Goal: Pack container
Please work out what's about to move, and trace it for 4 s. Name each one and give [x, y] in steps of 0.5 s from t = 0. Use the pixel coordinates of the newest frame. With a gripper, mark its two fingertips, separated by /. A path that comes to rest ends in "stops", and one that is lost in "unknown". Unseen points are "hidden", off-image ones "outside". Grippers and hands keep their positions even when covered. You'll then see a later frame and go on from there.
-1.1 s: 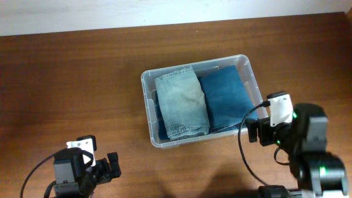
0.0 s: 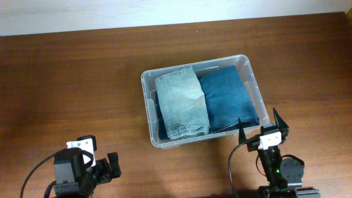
left gripper: [97, 161]/[112, 155] [97, 161]/[112, 155] [97, 161]/[112, 155] [88, 147]/[111, 143] [76, 129]/[109, 127] [80, 128]/[114, 127] stops

